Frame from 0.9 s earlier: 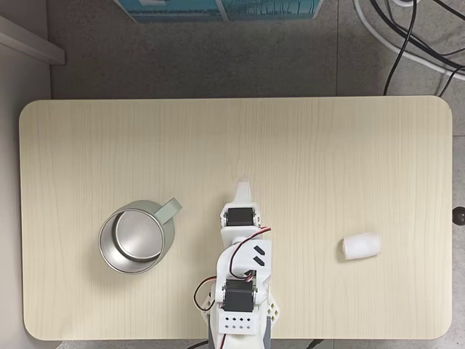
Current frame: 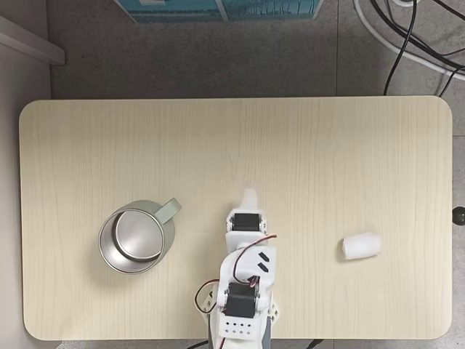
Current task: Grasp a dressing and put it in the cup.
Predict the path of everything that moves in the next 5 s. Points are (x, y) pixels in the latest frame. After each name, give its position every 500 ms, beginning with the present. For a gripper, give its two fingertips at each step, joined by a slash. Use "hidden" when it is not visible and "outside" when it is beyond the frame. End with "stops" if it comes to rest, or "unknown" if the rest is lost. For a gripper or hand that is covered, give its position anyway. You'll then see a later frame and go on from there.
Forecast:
white gauze roll: (362, 246) (362, 246) (362, 246) (361, 247) (357, 251) (346, 236) (266, 211) (168, 217) (132, 230) stops
white robot gripper: (250, 187)/(250, 184) (293, 207)/(295, 217) (337, 226)/(342, 249) (365, 235)/(370, 262) (364, 242)/(367, 260) (352, 228)/(354, 243) (265, 205)/(269, 218) (162, 214)/(172, 224) (124, 231)/(138, 238) (117, 234)/(137, 244) (110, 238)/(136, 249)

